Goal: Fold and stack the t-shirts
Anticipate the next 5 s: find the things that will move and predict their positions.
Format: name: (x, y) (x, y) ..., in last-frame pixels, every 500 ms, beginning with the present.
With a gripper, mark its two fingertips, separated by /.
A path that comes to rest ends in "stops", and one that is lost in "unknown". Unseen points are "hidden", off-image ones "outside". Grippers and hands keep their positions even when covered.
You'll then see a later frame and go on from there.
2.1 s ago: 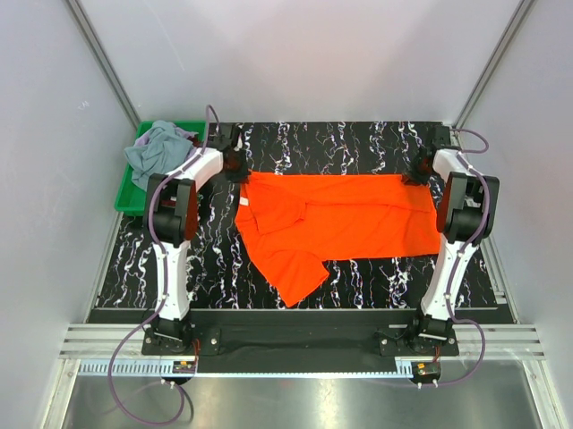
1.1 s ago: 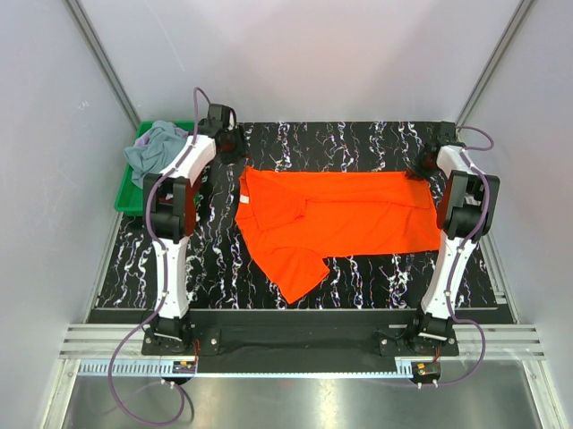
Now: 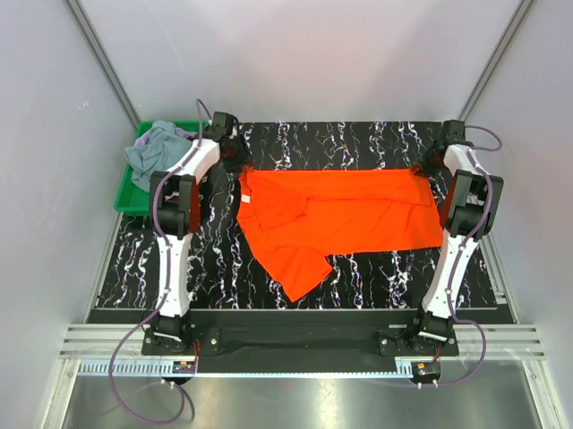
robot's left gripper: (242, 170)/(253, 164) (237, 176)/(256, 174) (255, 277)/(273, 279) (279, 297)/(296, 291) (285, 304)/(296, 296) (289, 300)/(294, 295) (290, 287)/(290, 287) (290, 283)/(290, 283) (289, 275)/(289, 275) (288, 274)/(288, 274) (287, 270)/(287, 270)
robot's right gripper: (413, 170)/(416, 174) (422, 162)/(436, 178) (417, 219)/(432, 237) (415, 226)/(429, 244) (417, 222)/(431, 240) (417, 225)/(432, 243) (421, 232)/(435, 251) (431, 245)/(444, 264) (439, 242)/(449, 260) (441, 238)/(450, 256) (442, 244)/(447, 253)

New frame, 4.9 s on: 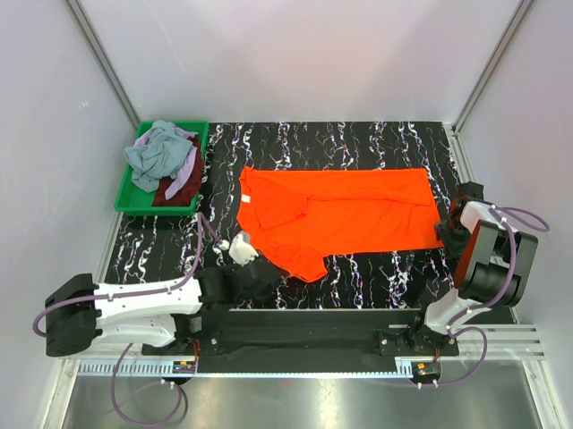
orange t-shirt: (333, 216) (336, 210) (335, 202) stops
robot's left gripper: (287, 272)/(287, 272) (270, 236)/(270, 236) (255, 201)/(255, 201) (251, 204)/(251, 204) (248, 205)/(248, 205) (251, 201)/(251, 201) (248, 202)/(248, 202) (249, 197)/(249, 197) (251, 196)/(251, 196) (252, 188)/(252, 188) (252, 189)/(252, 189)
robot's right gripper: (440, 240)/(448, 257) (448, 240)/(448, 240) (448, 217)/(448, 217) (436, 207)/(436, 207) (434, 204)/(434, 204) (432, 200)/(432, 200) stops

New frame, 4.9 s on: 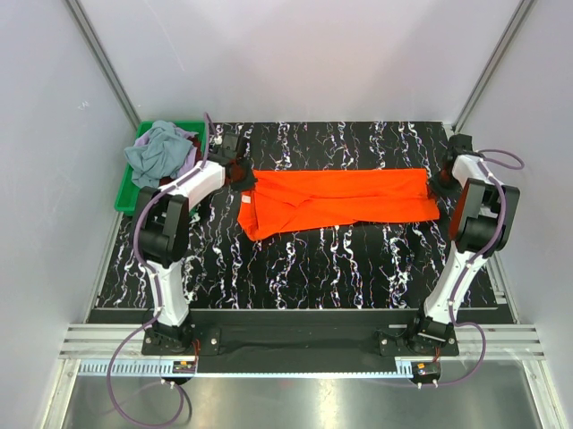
robot's left gripper: (252, 188)/(252, 188) (244, 188)/(258, 183) (244, 225)/(260, 222) (251, 239)/(268, 237) (256, 239)/(256, 239) (249, 242)/(252, 242) (237, 202)/(249, 197) (256, 189)/(266, 182) (255, 198)/(265, 191) (258, 200)/(268, 193) (260, 198)/(267, 193)
robot's right gripper: (431, 198)/(431, 198) (431, 187)/(436, 194) (431, 204)/(439, 214) (427, 213)/(434, 221) (433, 215)/(433, 215) (435, 221)/(435, 221) (390, 184)/(397, 187) (308, 198)/(316, 194) (295, 209)/(304, 201) (299, 211)/(306, 204) (303, 207)/(306, 204)

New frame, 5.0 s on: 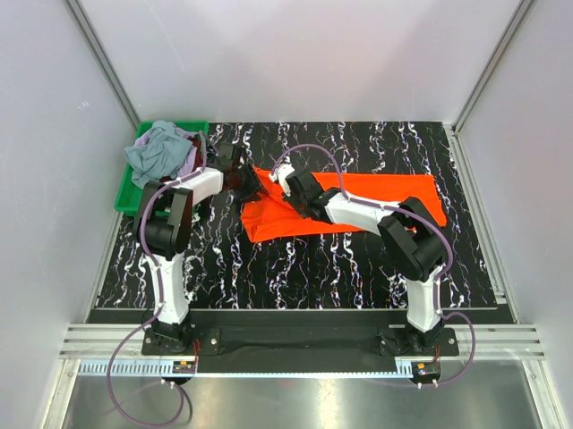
robot's left gripper: (260, 198)/(267, 193) (264, 195)/(264, 195) (265, 184)/(265, 184) (258, 194)/(266, 188) (264, 193)/(269, 190) (267, 186)/(267, 186) (263, 179)/(269, 175) (253, 198)/(261, 194) (258, 197)/(268, 194) (266, 205)/(276, 201) (273, 197)/(275, 196)
robot's right gripper: (303, 207)/(306, 204) (306, 204)/(306, 204) (305, 200)/(305, 200) (298, 211)/(304, 205) (301, 210)/(306, 205) (305, 203)/(305, 203) (312, 196)/(312, 196) (305, 187)/(305, 187) (313, 188)/(313, 188) stops

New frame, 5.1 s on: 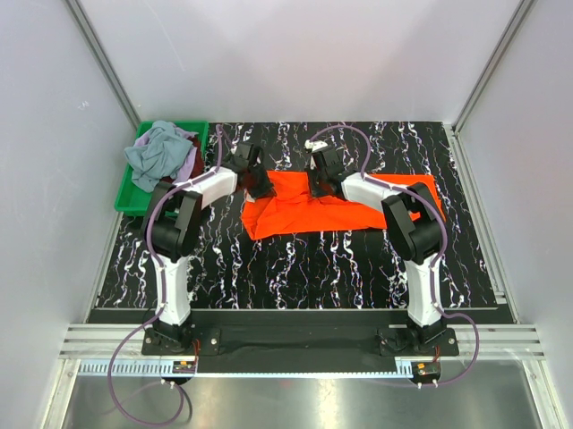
robot's left gripper: (275, 194)/(275, 194) (276, 183)/(276, 183) (269, 189)/(277, 185) (269, 182)/(280, 178) (270, 190)/(281, 186) (272, 187)/(283, 182) (274, 180)/(285, 176) (271, 177)/(282, 171) (269, 182)/(274, 180) (281, 197)/(281, 197) (285, 203)/(285, 203)
robot's right gripper: (313, 192)/(313, 192) (314, 191)/(314, 191) (314, 191)/(316, 191) (316, 180)/(320, 180) (320, 170)/(324, 170) (323, 169)/(327, 169) (324, 169)/(328, 169) (326, 175)/(330, 175) (316, 186)/(316, 186) (314, 196)/(314, 196) (319, 201)/(319, 201)

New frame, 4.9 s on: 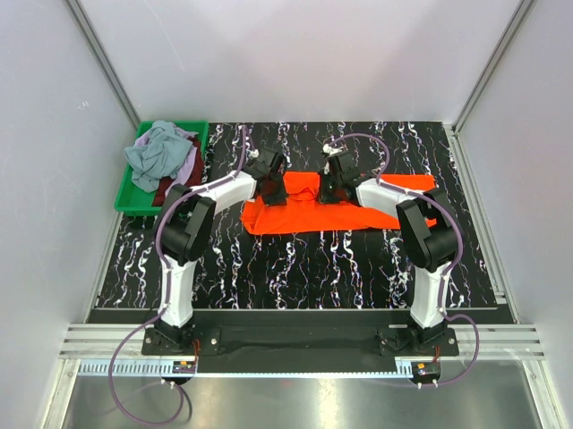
robot's left gripper: (285, 202)/(285, 202) (287, 195)/(287, 195) (287, 194)/(287, 194) (289, 177)/(289, 177) (274, 183)/(274, 183) (281, 194)/(281, 194) (285, 192)/(285, 192) (290, 176)/(290, 176) (273, 182)/(273, 182) (260, 205)/(260, 205) (256, 214)/(256, 214)

